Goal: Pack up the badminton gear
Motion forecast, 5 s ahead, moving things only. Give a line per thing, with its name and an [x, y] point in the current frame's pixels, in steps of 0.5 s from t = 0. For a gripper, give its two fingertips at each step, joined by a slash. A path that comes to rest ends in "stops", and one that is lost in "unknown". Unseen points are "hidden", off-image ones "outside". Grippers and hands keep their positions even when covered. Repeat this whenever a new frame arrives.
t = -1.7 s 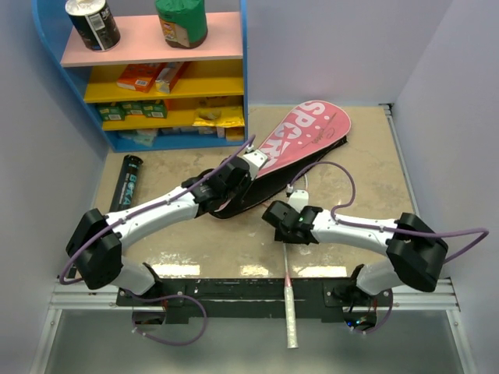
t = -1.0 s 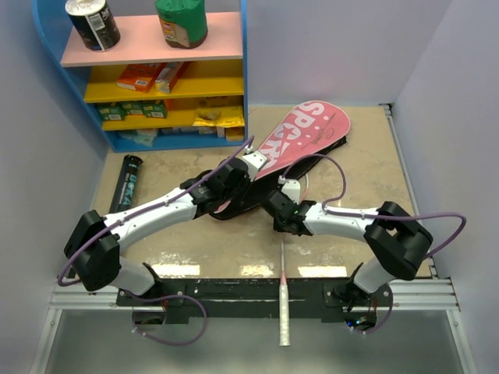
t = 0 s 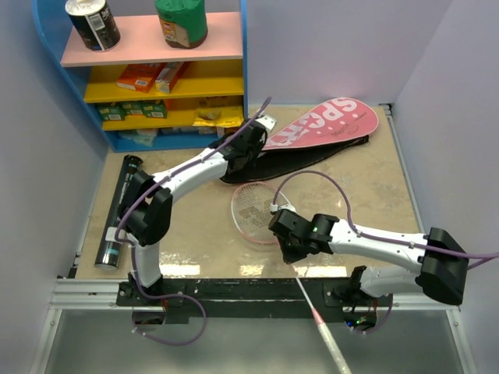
pink racket bag: [306, 140] [303, 141] [287, 150] [283, 166] [271, 184] [263, 189] [264, 188] [268, 185] stops
badminton racket: [291, 267] [291, 260] [287, 258] [291, 250] [292, 221] [284, 202] [279, 201] [280, 200] [281, 199] [281, 198] [279, 195]
robot's left gripper: [249, 153]/[249, 153] [238, 159]/[238, 159] [229, 170]/[229, 170] [238, 204]/[238, 204] [248, 244]/[248, 244] [248, 247]/[248, 247] [249, 248]/[249, 248] [257, 244]/[257, 244] stops
robot's right gripper: [286, 259]/[286, 259] [288, 251]/[288, 251] [283, 245]/[283, 245] [286, 228]/[286, 228] [293, 200]/[293, 200] [279, 182]/[282, 182] [280, 191]/[291, 190] [276, 230]/[288, 227] [280, 252]/[293, 251] [276, 257]/[282, 257] [271, 249]/[275, 249]

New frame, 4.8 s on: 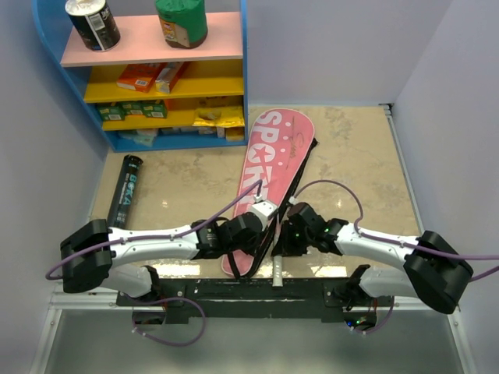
badminton racket: [279, 196] [278, 193] [276, 190] [277, 193] [277, 196] [278, 198] [278, 199] [278, 199] [278, 198] [276, 196] [271, 191]
robot's left gripper: [261, 242]/[261, 242] [261, 245]/[261, 245] [263, 244]/[263, 244] [259, 241]/[259, 241] [263, 248]/[263, 248] [264, 251]/[264, 251] [266, 252]/[266, 252] [266, 252]/[266, 252] [266, 252]/[266, 252] [265, 252]/[265, 252] [260, 247]/[260, 247]
robot's right gripper: [275, 253]/[278, 254] [263, 243]/[267, 244] [261, 238]/[265, 240] [255, 231]/[264, 236] [267, 227]/[277, 232] [269, 237]/[273, 239] [278, 243]/[283, 245] [279, 252]/[285, 254] [273, 252]/[278, 254] [264, 251]/[268, 252] [255, 242]/[258, 243]

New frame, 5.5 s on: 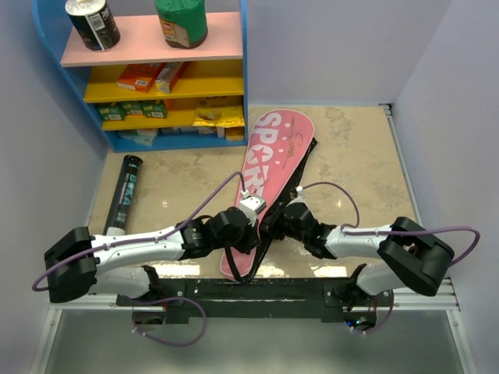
pink racket bag: [268, 187] [268, 183] [268, 182] [268, 182] [265, 185] [260, 190] [255, 194] [255, 184] [263, 179] [266, 179] [267, 180]
robot's left gripper: [261, 243]/[261, 243] [253, 239]/[253, 239] [261, 227]/[279, 241] [277, 204]/[293, 213] [272, 199]/[274, 199] [262, 209]/[263, 209] [256, 214]/[257, 214] [251, 207]/[252, 207] [239, 190]/[240, 190] [242, 197]/[249, 198] [202, 170]/[219, 169]
robot's right gripper: [252, 223]/[254, 225] [262, 225]/[268, 228] [282, 226]/[292, 230] [297, 189]/[306, 194] [305, 166]/[311, 169] [297, 134]/[302, 137] [293, 147]/[296, 148] [308, 170]/[310, 172] [314, 189]/[316, 191] [326, 200]/[333, 204] [327, 215]/[335, 220]

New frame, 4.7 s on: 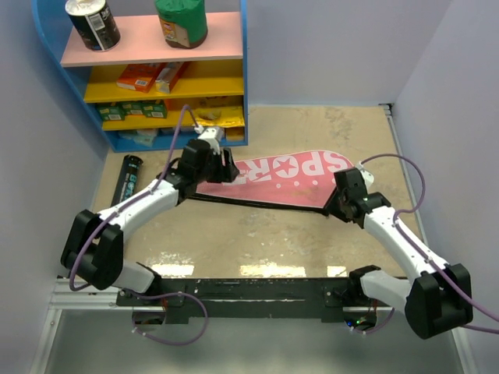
pink racket bag: [267, 180] [267, 180] [267, 180] [267, 180] [267, 180] [267, 180] [267, 180] [267, 181] [267, 182] [270, 185] [278, 189]
robot's left gripper: [222, 172]/[238, 172] [198, 176]/[214, 173] [200, 177]/[216, 175] [201, 176]/[216, 175] [199, 176]/[215, 175] [186, 169]/[204, 169] [183, 174]/[202, 175] [188, 173]/[206, 175] [204, 176]/[221, 180] [202, 175]/[221, 179] [190, 165]/[211, 167]
robot's right gripper: [327, 208]/[335, 212] [327, 219]/[335, 223] [325, 218]/[332, 220] [326, 215]/[328, 216] [326, 214]/[326, 214] [325, 212]/[325, 212] [323, 212]/[323, 212] [294, 212]/[294, 212] [239, 209]/[239, 209] [239, 214]/[239, 214] [260, 219]/[260, 219]

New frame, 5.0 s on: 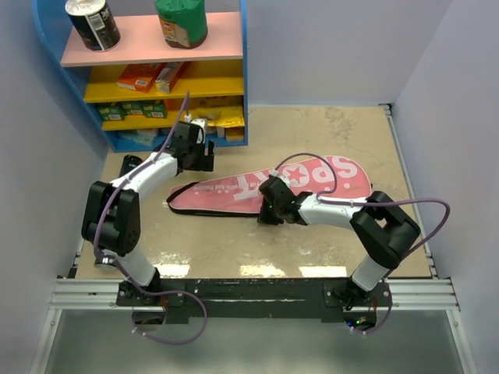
pink racket bag: [278, 189] [288, 185] [298, 181] [307, 182] [314, 189] [317, 192] stops
robot's left gripper: [190, 165]/[211, 167] [177, 180]/[200, 181] [189, 194]/[206, 194] [201, 194]/[210, 194] [207, 210]/[219, 210] [198, 214]/[210, 214] [211, 222]/[222, 222] [215, 229]/[225, 229] [215, 222]/[225, 223] [215, 201]/[232, 205] [197, 174]/[222, 181]
robot's right gripper: [260, 219]/[260, 219] [281, 208]/[281, 208] [282, 211]/[282, 211] [259, 214]/[259, 214] [216, 227]/[216, 227] [201, 232]/[201, 232] [216, 238]/[216, 238] [209, 234]/[209, 234] [206, 231]/[211, 234] [217, 216]/[231, 220] [255, 191]/[284, 190]

